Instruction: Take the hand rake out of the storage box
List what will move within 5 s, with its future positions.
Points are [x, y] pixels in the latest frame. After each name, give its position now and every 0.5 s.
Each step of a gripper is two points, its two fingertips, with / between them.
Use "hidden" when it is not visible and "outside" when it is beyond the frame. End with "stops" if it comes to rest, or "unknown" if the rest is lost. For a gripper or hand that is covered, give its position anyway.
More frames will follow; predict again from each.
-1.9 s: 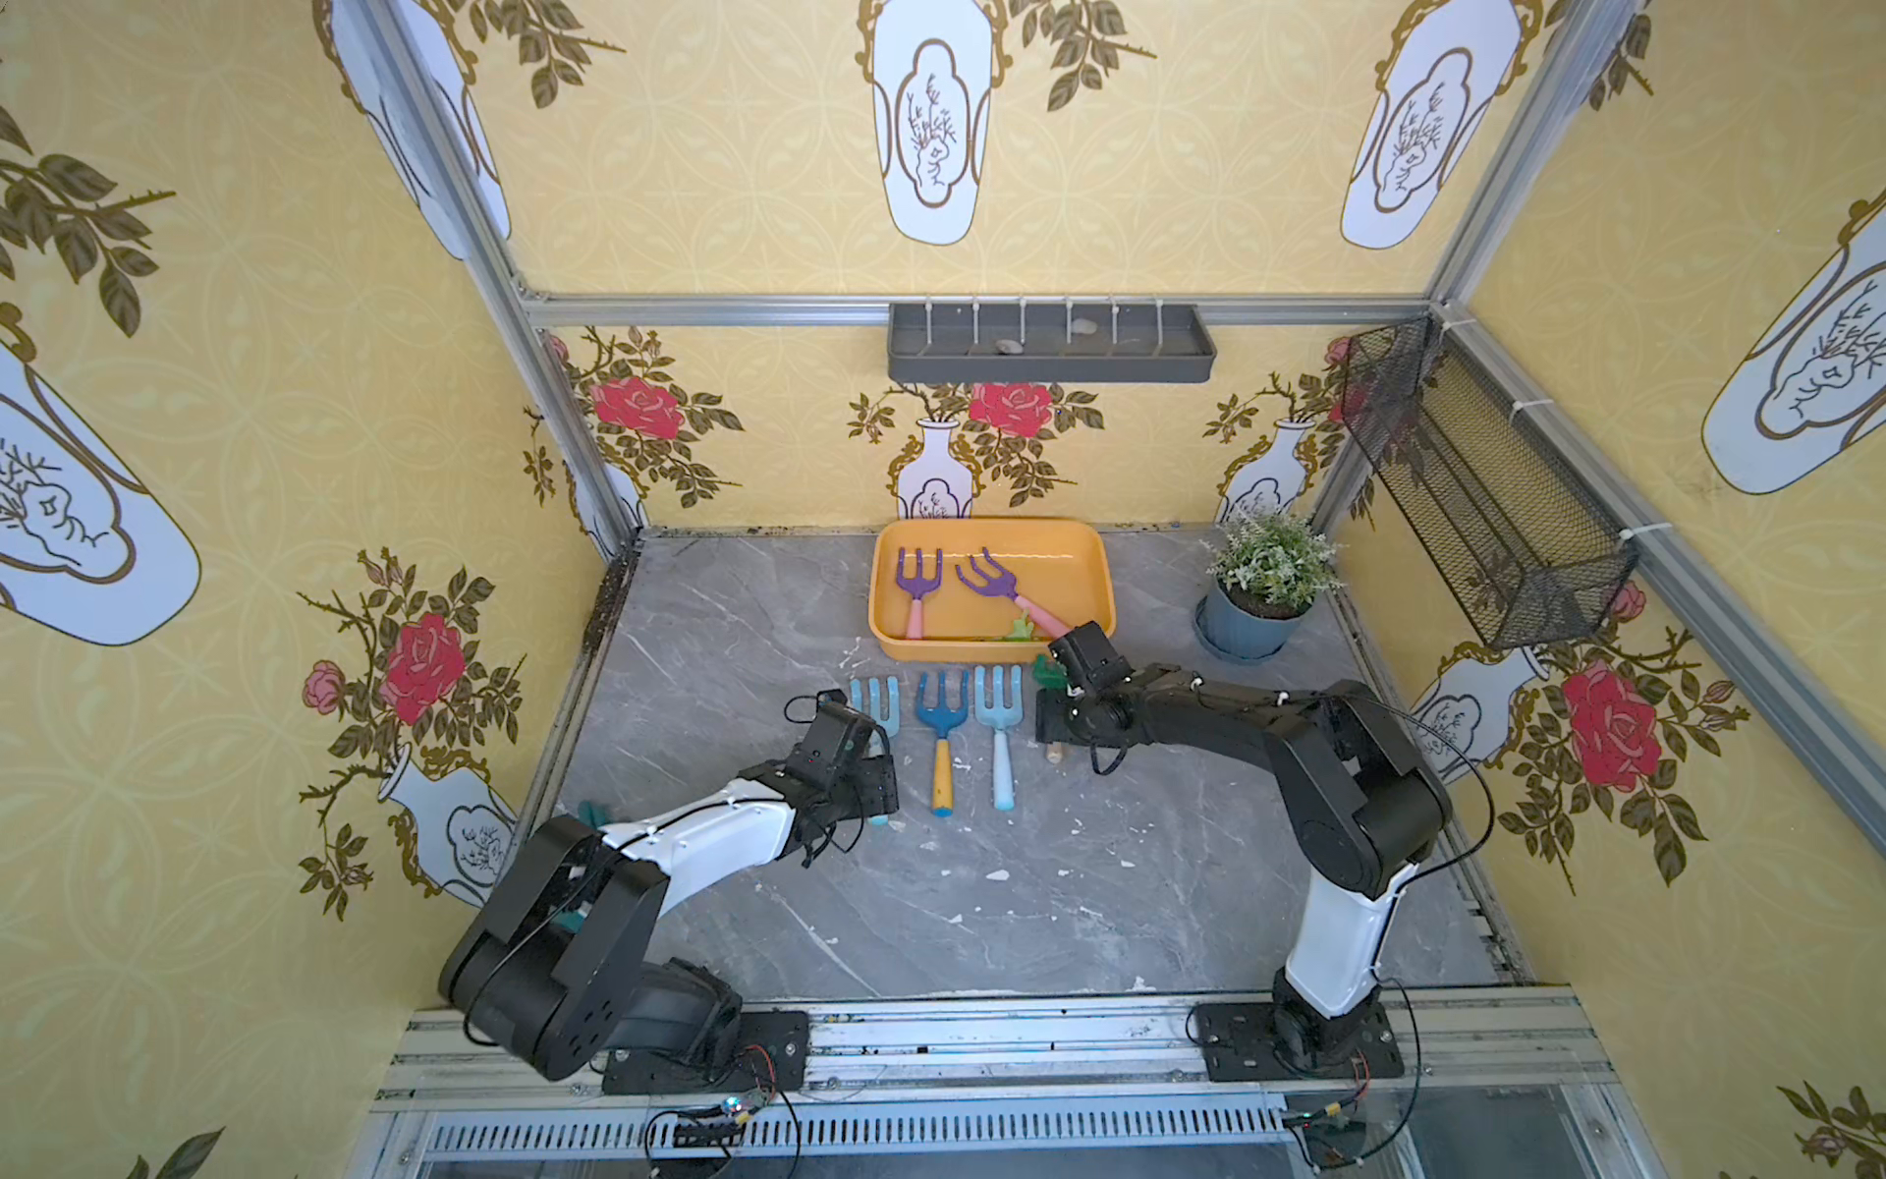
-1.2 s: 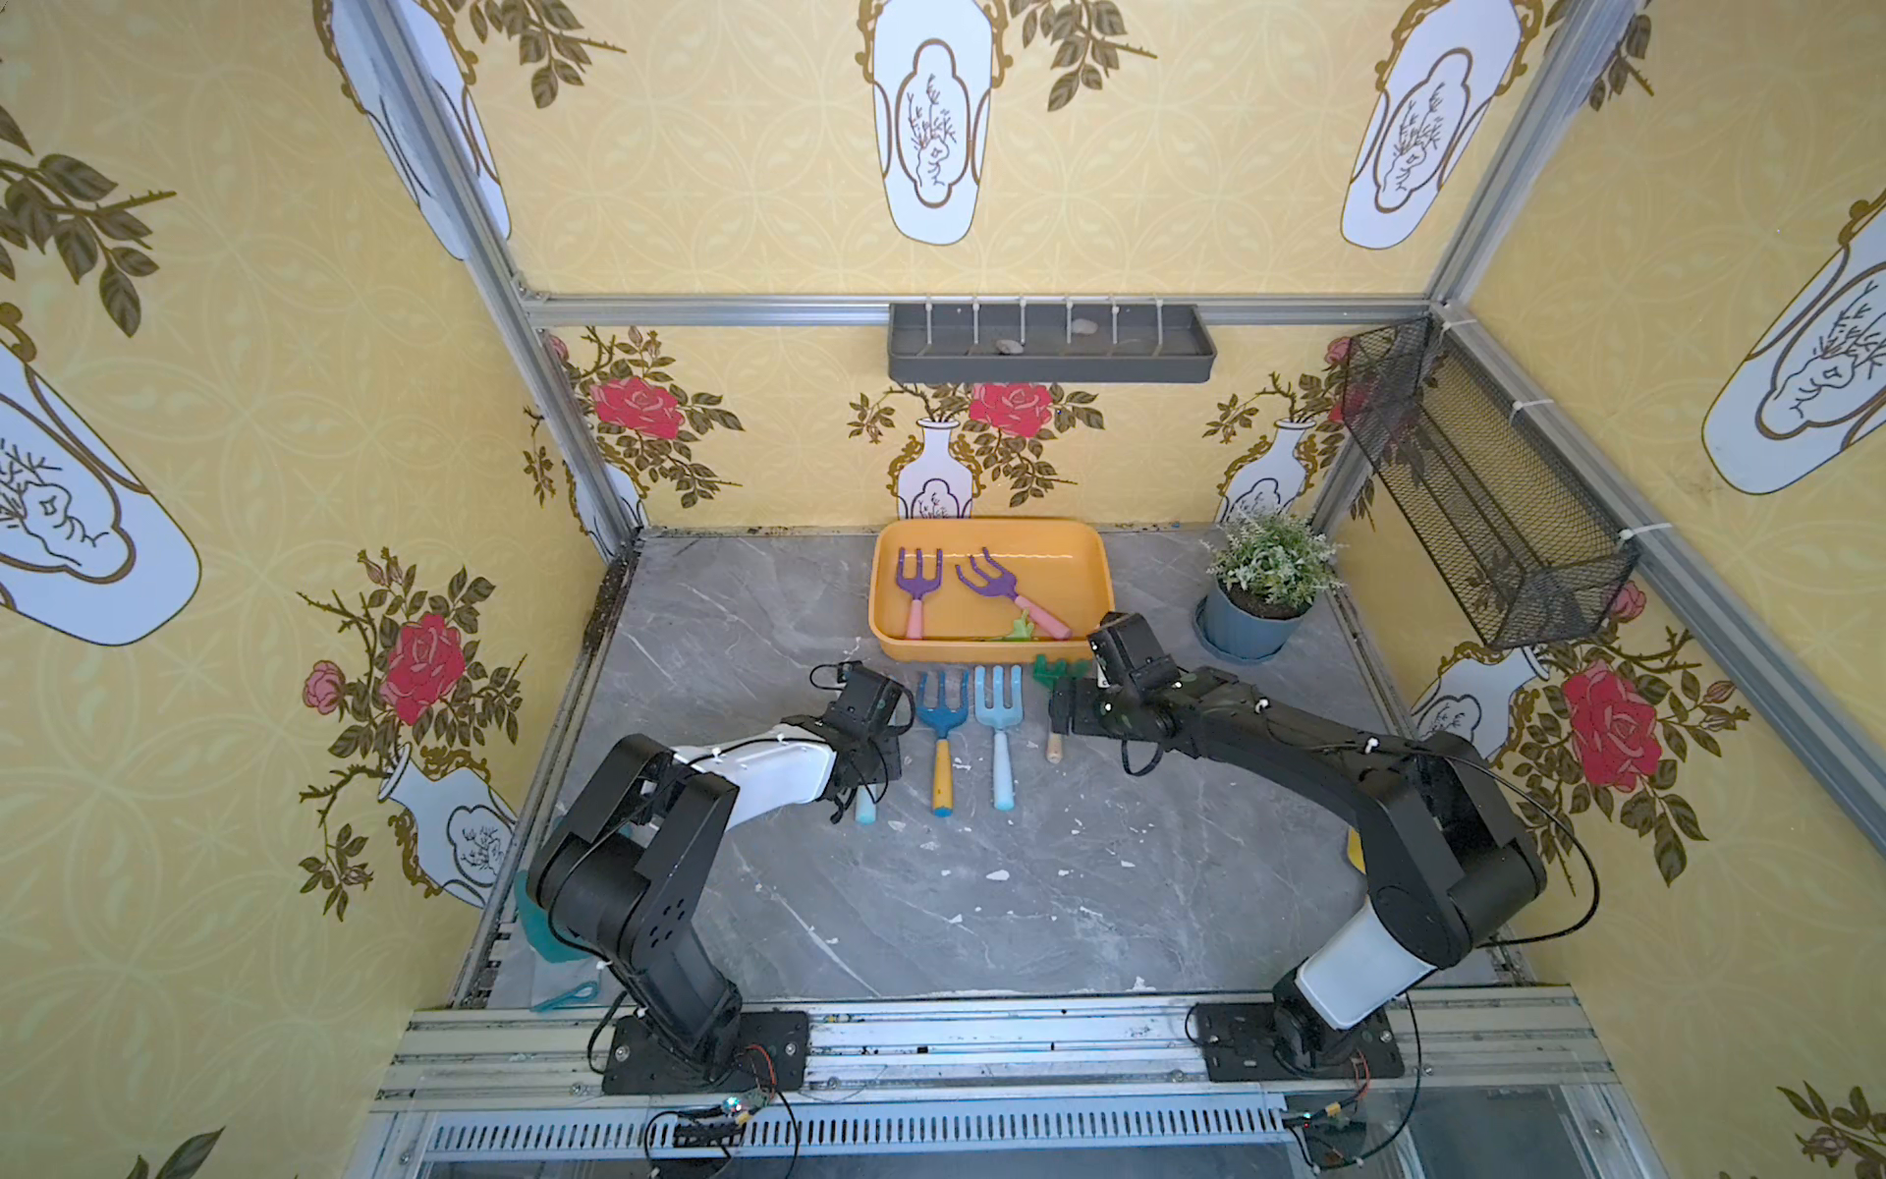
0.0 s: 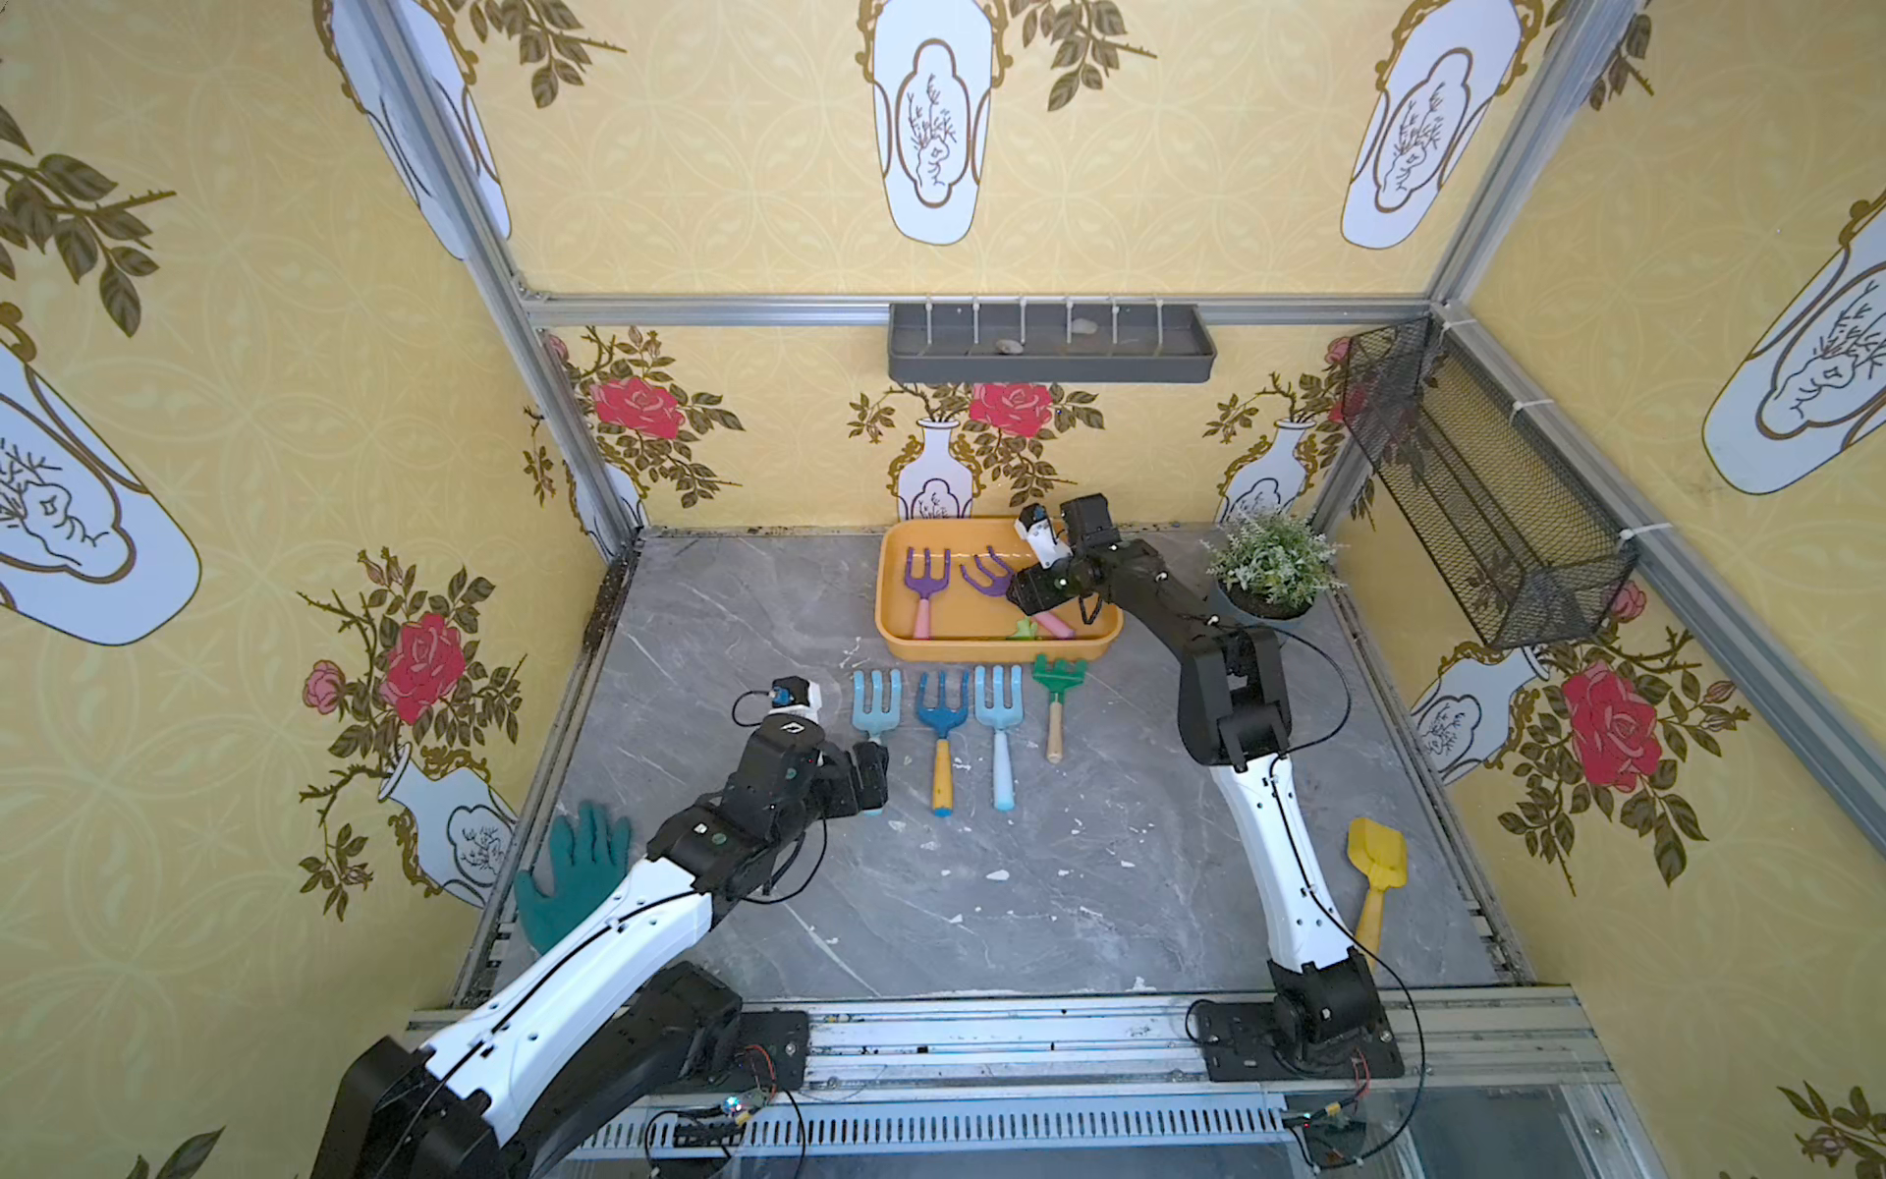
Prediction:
purple rake with pink handle: [1017, 592] [1020, 592] [1028, 582] [1045, 567] [1054, 647] [1023, 824] [974, 891] [956, 898] [963, 897] [945, 904] [905, 904]
left gripper: [884, 752]/[884, 802] [875, 760]/[875, 811] [873, 760]/[873, 811] [868, 768]/[868, 819] [873, 782]/[873, 834] [891, 808]/[891, 858] [894, 835]/[895, 885] [907, 856]/[909, 906] [993, 903]/[995, 950] [997, 915]/[1000, 963] [947, 916]/[950, 966]
right gripper: [1011, 587]/[1028, 613] [1017, 589]/[1037, 616] [1023, 583]/[1041, 610] [1039, 573]/[1054, 603] [1047, 658]/[1057, 692] [1001, 843]/[1003, 880] [936, 914]/[933, 953] [940, 895]/[937, 937] [1031, 817]/[1028, 862] [1077, 796]/[1074, 845] [1081, 798]/[1079, 848]

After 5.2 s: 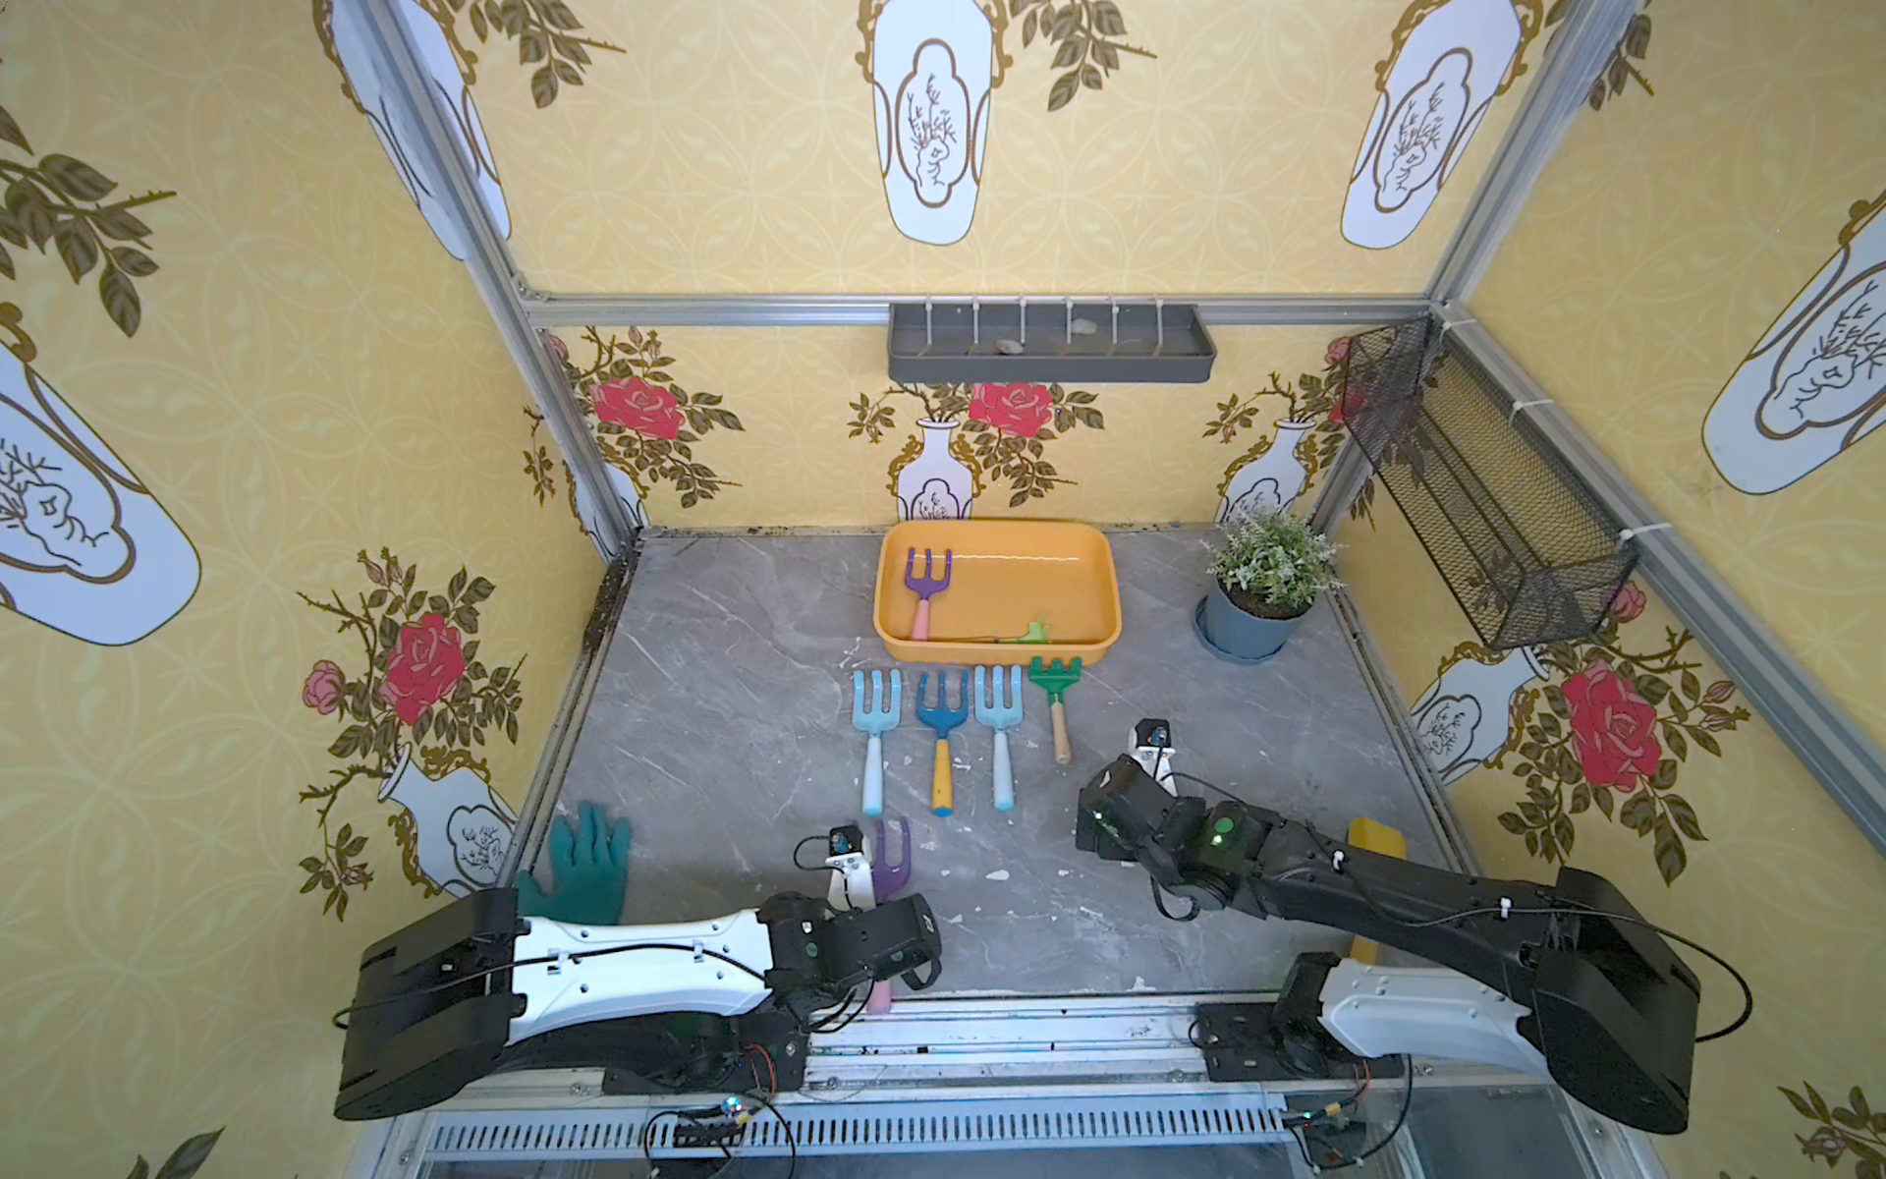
purple rake with pink handle: [925, 587] [925, 587] [925, 587] [925, 587] [928, 587] [954, 592] [990, 594] [1004, 589] [1004, 581] [1019, 581] [999, 765]
light green rake with wooden handle: [1017, 634] [1017, 634] [1017, 634] [1017, 634] [1017, 634] [1017, 634] hidden hidden hidden hidden [1093, 610]
left gripper: [928, 914]/[931, 964] [905, 905]/[908, 952] [899, 887]/[905, 940] [834, 784]/[846, 837] [840, 778]/[845, 834] [840, 778]/[843, 834] [840, 778]/[843, 834] [840, 779]/[843, 835] [840, 781]/[843, 837] [837, 783]/[843, 839] [848, 793]/[854, 849]
right gripper: [1081, 799]/[1079, 849] [1079, 799]/[1076, 849] [1037, 725]/[1034, 775] [955, 557]/[952, 601] [920, 599]/[935, 631] [951, 604]/[968, 633] [979, 602]/[995, 632] [991, 596]/[1006, 625] [995, 590]/[1009, 617] [1010, 594]/[1020, 628] [999, 788]/[1016, 832]

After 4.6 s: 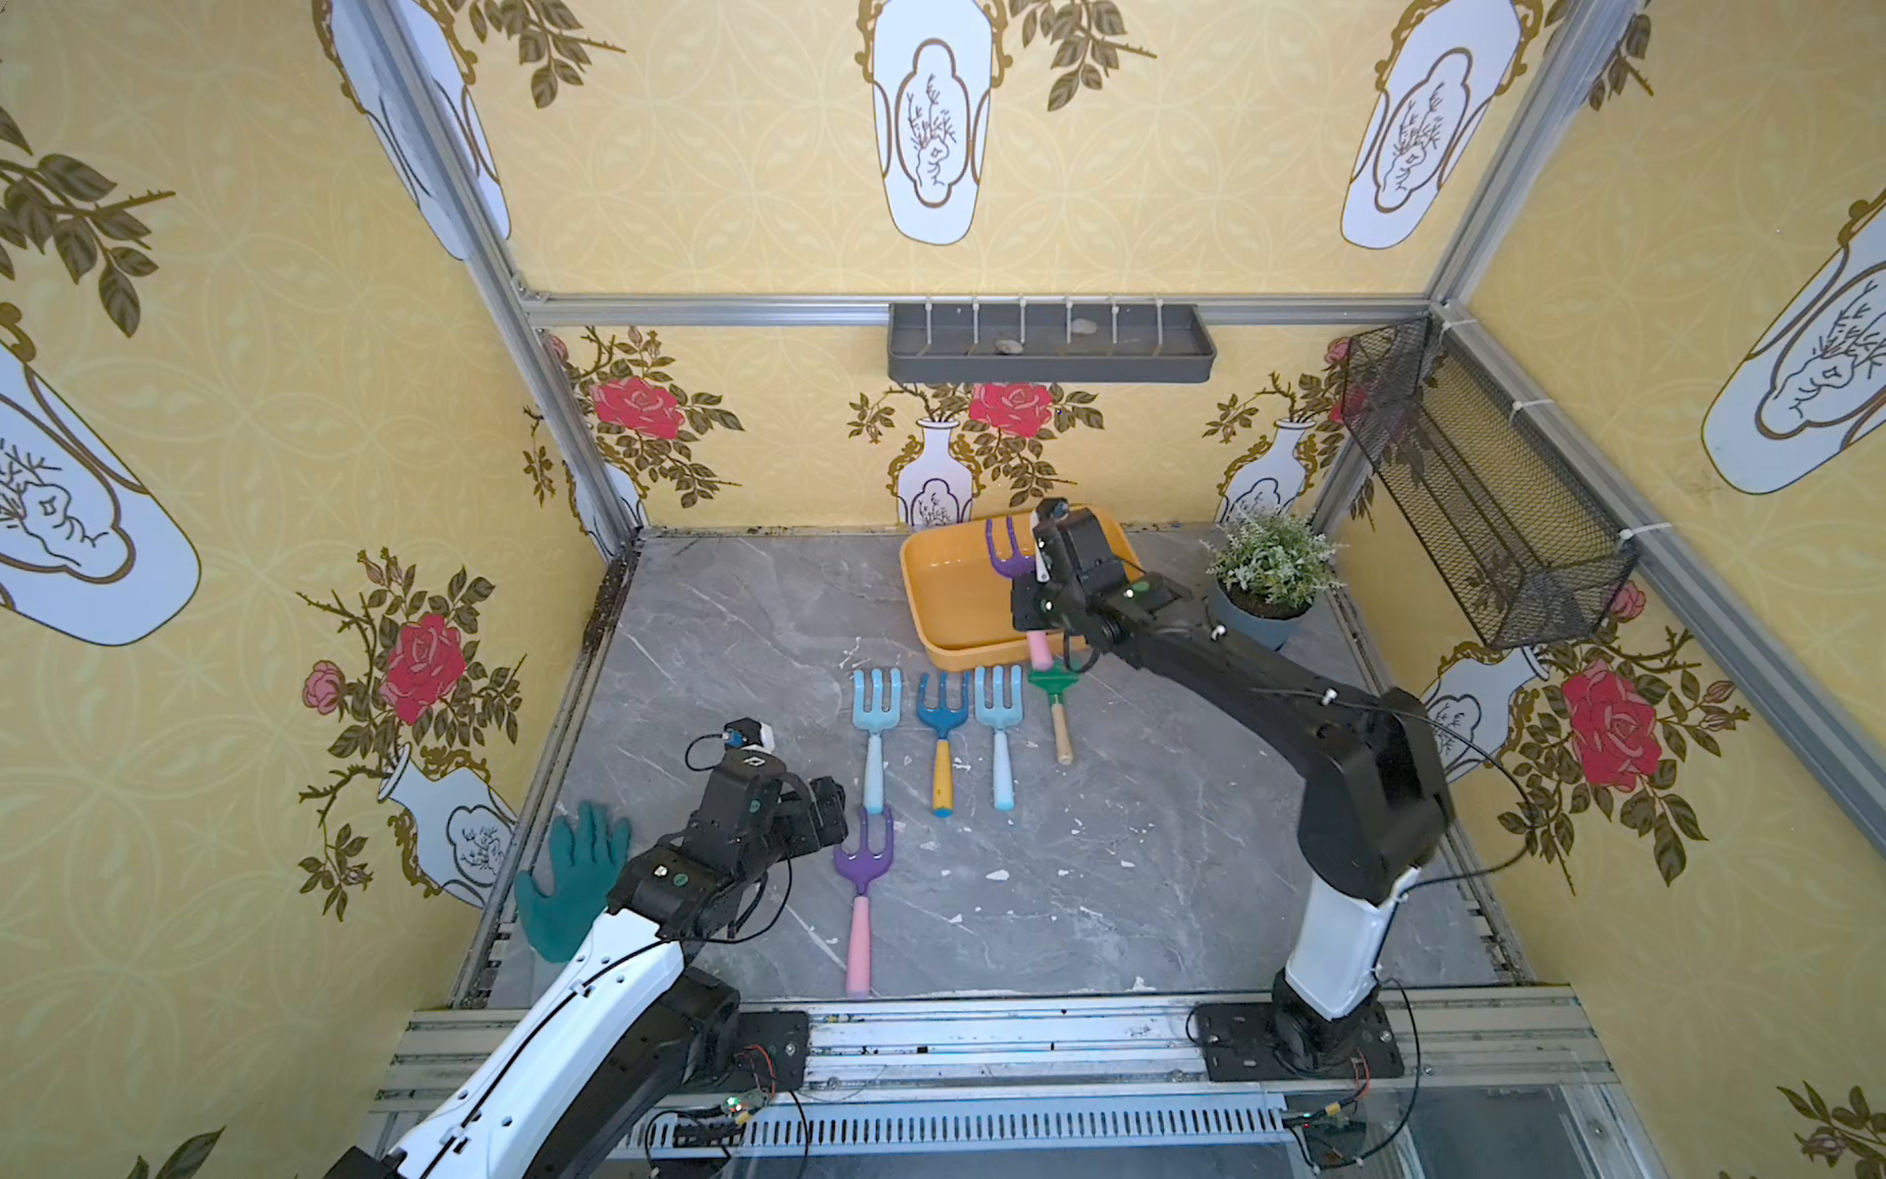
purple rake with pink handle: [1023, 581] [990, 831] [977, 878] [980, 889] [980, 893] [976, 898] [965, 895] [952, 891] [945, 889] stops
left gripper: [837, 784]/[843, 840] [852, 796]/[858, 852] [862, 814]/[868, 867] [915, 845]/[918, 898] [1013, 878]/[1016, 928] [1042, 878]/[1048, 928] [1035, 876]/[1041, 926] [1023, 873]/[1029, 923] [1004, 859]/[1009, 911] [982, 840]/[985, 893] [890, 771]/[893, 827]
right gripper: [1014, 595]/[1023, 631] [993, 858]/[1014, 905] [985, 905]/[1011, 946] [997, 852]/[1018, 898] [1080, 784]/[1084, 834] [1107, 784]/[1108, 834] [1110, 785]/[1110, 835] [1108, 787]/[1108, 837] [1099, 752]/[1098, 801] [1086, 700]/[1083, 747] [1085, 582]/[1081, 622]

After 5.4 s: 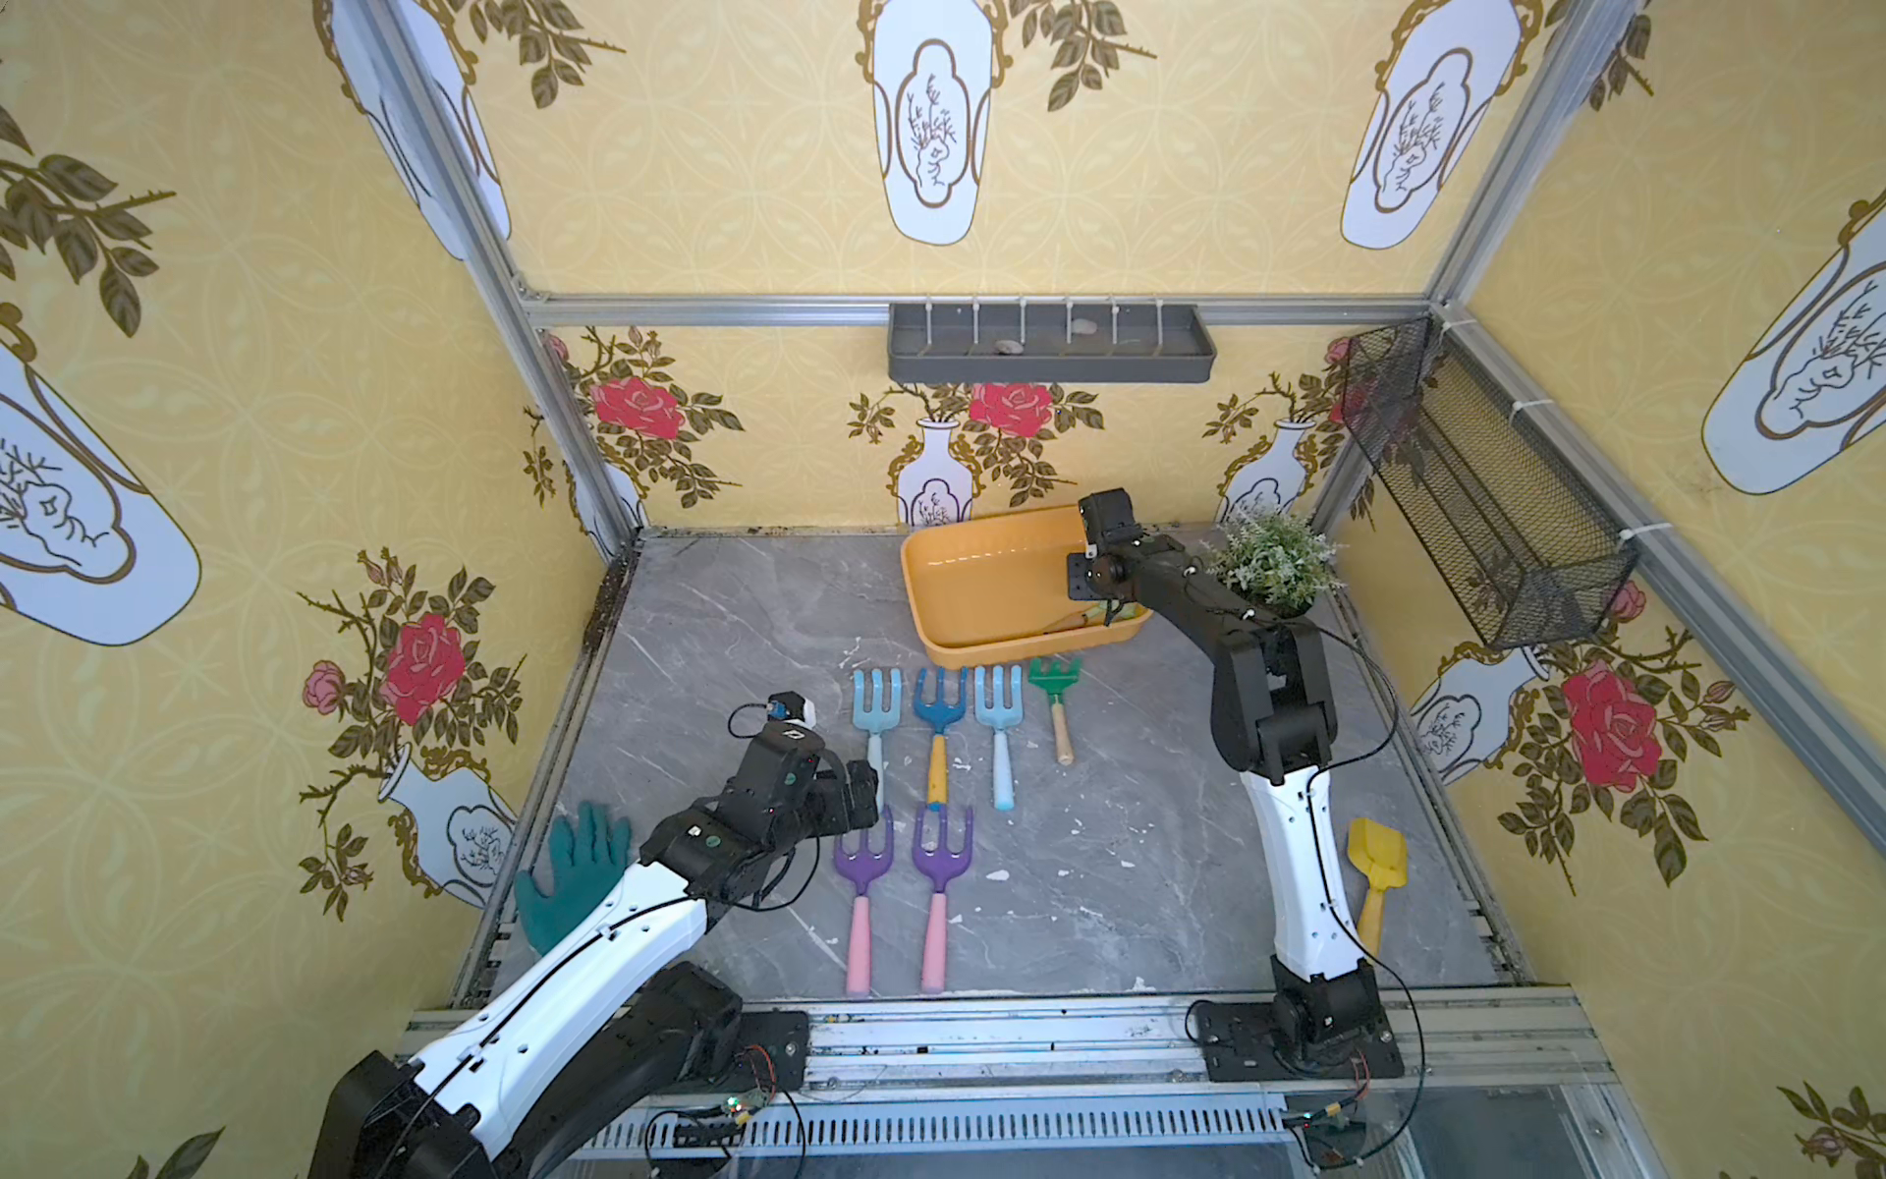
light green rake with wooden handle: [1093, 610] [1093, 610] [1077, 613] [1073, 591] [1064, 647] [1022, 835] [1008, 908] [1011, 893] stops
left gripper: [872, 766]/[875, 822] [881, 766]/[881, 822] [881, 766]/[881, 822] [876, 765]/[878, 819] [874, 771]/[873, 826] [879, 782]/[875, 842] [884, 787]/[875, 852] [881, 787]/[875, 852] [826, 756]/[829, 814] [760, 734]/[773, 788] [767, 720]/[775, 776]
right gripper: [1070, 563]/[1073, 598] [1087, 560]/[1090, 595] [1085, 563]/[1093, 595] [1092, 546]/[1100, 579] [1069, 594]/[1084, 626] [987, 768]/[1015, 789] [960, 837]/[993, 855] [967, 831]/[999, 849] [1047, 776]/[1082, 812] [1183, 703]/[1190, 753] [1221, 713]/[1218, 764]

